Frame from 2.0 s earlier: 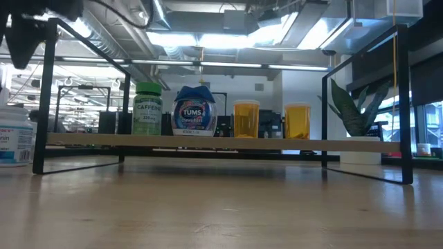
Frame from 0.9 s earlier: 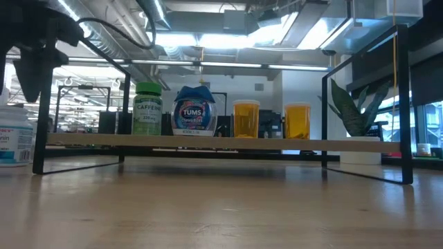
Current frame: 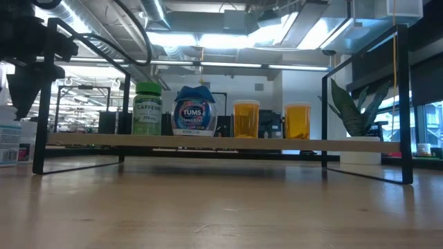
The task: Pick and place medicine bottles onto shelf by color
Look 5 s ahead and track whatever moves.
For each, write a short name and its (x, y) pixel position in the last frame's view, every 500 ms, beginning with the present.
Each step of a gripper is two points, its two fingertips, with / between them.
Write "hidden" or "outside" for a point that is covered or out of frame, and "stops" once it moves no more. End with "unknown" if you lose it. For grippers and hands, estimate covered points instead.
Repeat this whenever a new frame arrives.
white melatonin bottle: (1, 136) (1, 136) (1, 136) (11, 108) (43, 47) (74, 20) (105, 16) (136, 12) (136, 45) (133, 82) (123, 101)
robot's left gripper: (20, 117)/outside (21, 125)/outside (12, 126)/outside (9, 99)/outside (48, 34)/(34, 23) outside outside (145, 8)/outside (146, 40)/(136, 28) (144, 75)/(135, 68) (135, 94)/(126, 88)

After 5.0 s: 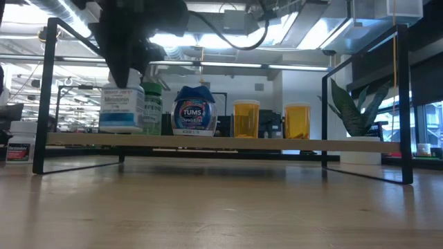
robot's left gripper: (135, 94)/(126, 88) (137, 95)/(129, 89) (138, 101)/(132, 96) (141, 102)/(134, 97) (143, 97)/(134, 88) (149, 78)/(139, 66) (145, 37)/(133, 22) (98, 22)/(83, 3) (70, 11)/outside (82, 13)/outside (84, 13)/outside

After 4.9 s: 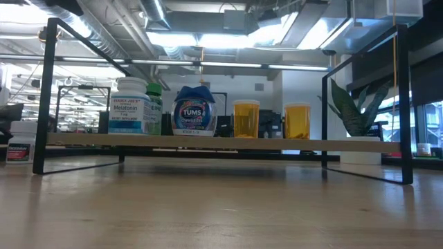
robot's left gripper: (83, 13)/outside (85, 12)/outside (85, 12)/outside (90, 12)/outside (91, 11)/outside (91, 11)/outside (76, 5)/outside outside stops

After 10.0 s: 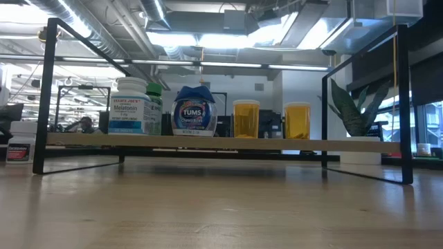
pink Pepto bottle: hidden (402, 12) (315, 61) (311, 103) (308, 105) (305, 107) stops
robot's right gripper: outside outside (334, 33)/(303, 43) (324, 79)/(296, 87) (327, 80)/(295, 90) (323, 84)/(292, 91) (321, 84)/(291, 93) (313, 88)/(285, 94) (315, 85)/(289, 93) (318, 85)/(291, 93) (320, 84)/(292, 93)

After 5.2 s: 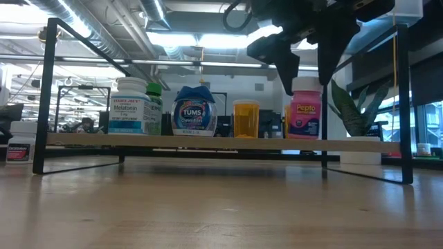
robot's right gripper: (322, 84)/(290, 93) (328, 81)/(287, 94) (309, 59)/(274, 71) (305, 7)/(267, 27) outside/(239, 6) outside outside outside outside outside outside

